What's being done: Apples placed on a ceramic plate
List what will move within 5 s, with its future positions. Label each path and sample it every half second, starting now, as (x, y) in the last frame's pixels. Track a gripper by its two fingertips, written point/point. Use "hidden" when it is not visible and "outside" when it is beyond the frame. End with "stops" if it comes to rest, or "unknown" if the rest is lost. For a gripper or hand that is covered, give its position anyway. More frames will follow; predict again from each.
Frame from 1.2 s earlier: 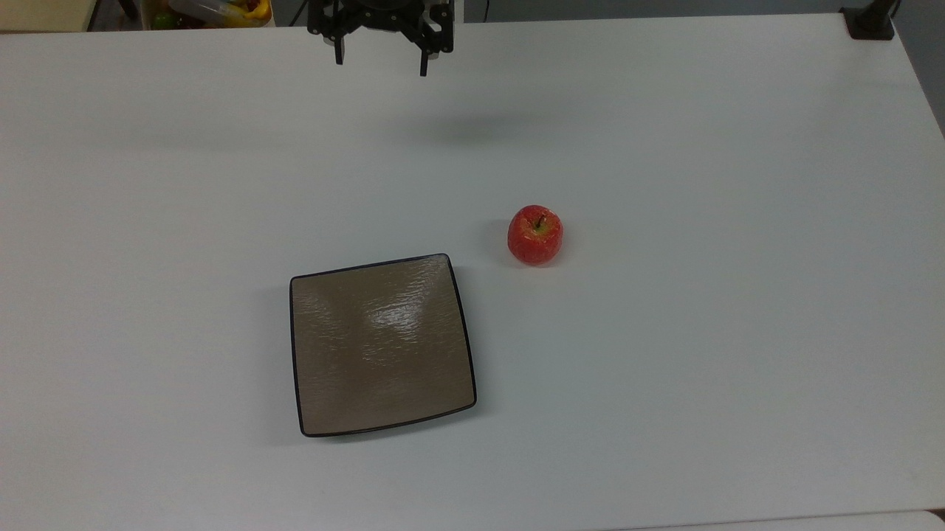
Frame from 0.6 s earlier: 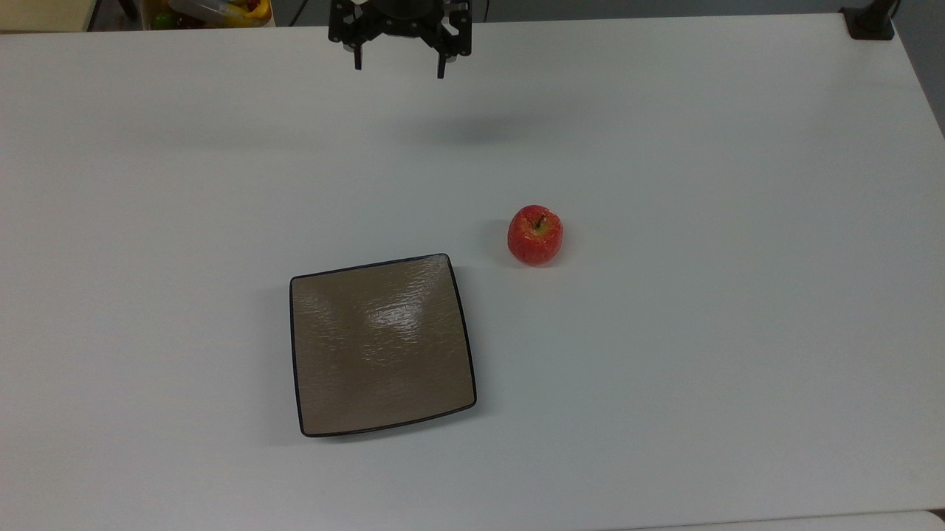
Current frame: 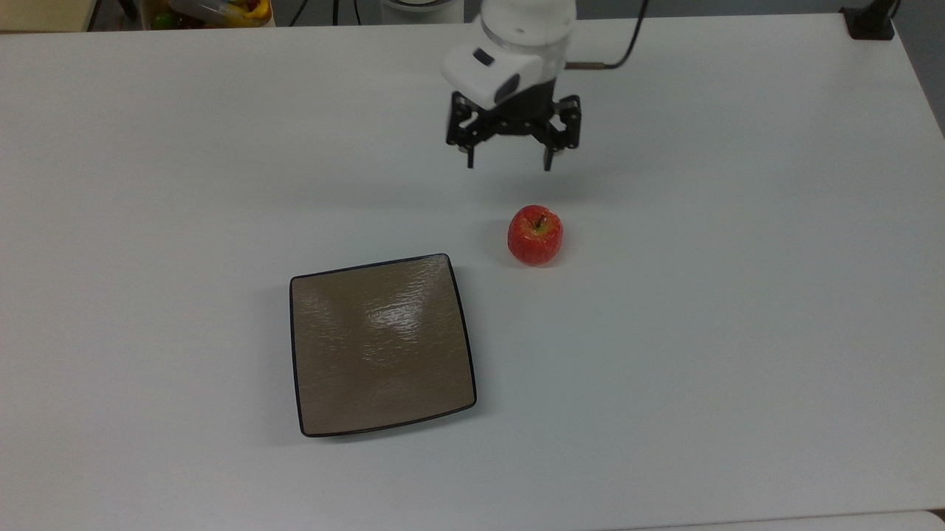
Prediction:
red apple: (534, 236) (534, 236) (532, 236) (528, 244) (464, 268) (387, 300) (381, 317) (377, 330) (380, 329) (383, 331) (385, 335)
gripper: (475, 162)/(545, 165) (514, 212)/(578, 214) (508, 235)/(562, 237) (509, 241)/(557, 243) (448, 258)/(501, 269) (351, 295)/(404, 312) (356, 309)/(406, 324) (352, 305)/(419, 325) (352, 301)/(420, 322) (371, 247)/(440, 265) (379, 134)/(453, 145)

